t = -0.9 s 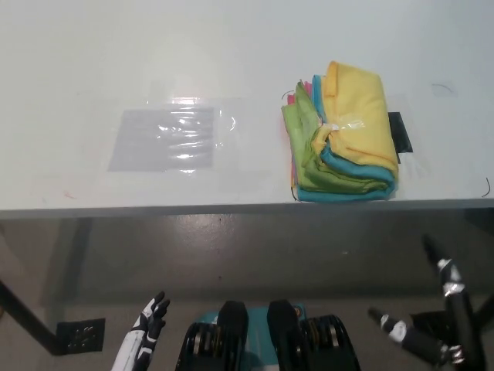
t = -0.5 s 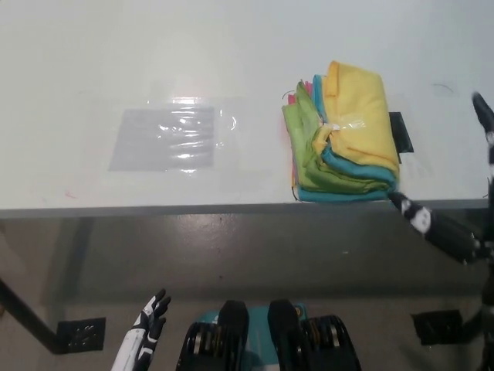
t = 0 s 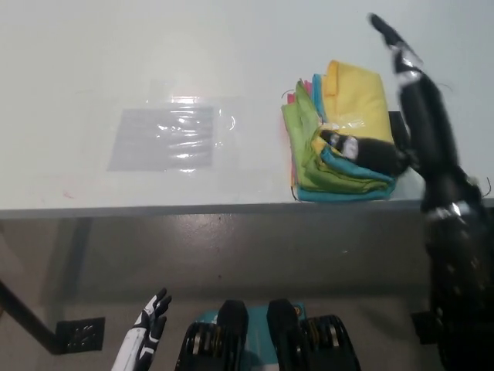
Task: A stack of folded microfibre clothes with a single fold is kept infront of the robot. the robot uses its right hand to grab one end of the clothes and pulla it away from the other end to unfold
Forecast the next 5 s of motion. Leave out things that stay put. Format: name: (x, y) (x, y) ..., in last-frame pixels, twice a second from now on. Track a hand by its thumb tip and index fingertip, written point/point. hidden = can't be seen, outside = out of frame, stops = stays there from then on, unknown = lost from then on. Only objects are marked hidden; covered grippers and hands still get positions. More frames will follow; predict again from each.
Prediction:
stack of colourful microfibre cloths: (342, 137) (342, 137) (342, 137) (342, 137) (342, 137) (342, 137) (344, 135) (348, 134) (352, 137) (364, 137) (389, 141)
left robot hand: (164, 316)/(164, 289) (162, 312)/(164, 285) (162, 311)/(164, 285) (161, 310)/(164, 283) (161, 311)/(163, 284) (161, 311)/(163, 284) (161, 310)/(163, 283) (161, 308)/(163, 282) (163, 305)/(165, 276) (165, 304)/(165, 272) (163, 303)/(163, 272)
right robot hand: (321, 134)/(371, 15) (283, 156)/(307, 66) (285, 172)/(302, 94) (300, 142)/(320, 55) (310, 150)/(335, 67) (297, 157)/(328, 81) (298, 158)/(328, 95) (321, 138)/(333, 107) (359, 111)/(356, 97) (410, 100)/(407, 87) (468, 92)/(480, 79)

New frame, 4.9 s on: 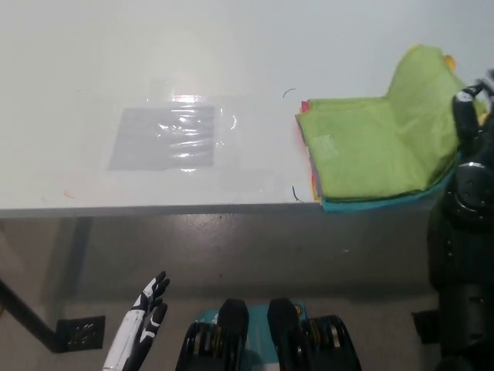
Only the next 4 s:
stack of colourful microfibre cloths: (389, 140) (391, 146) (395, 147) stops
left robot hand: (164, 303)/(164, 272) (162, 303)/(161, 272) (163, 304)/(162, 272) (162, 305)/(161, 274) (162, 306)/(162, 277) (162, 305)/(162, 277) (163, 297)/(163, 269) stops
right robot hand: (479, 87)/(479, 80) (425, 111)/(488, 76) (423, 94)/(492, 50) outside outside (406, 309)/(473, 253) (360, 352)/(404, 283) (357, 351)/(396, 279) (356, 356)/(394, 281)

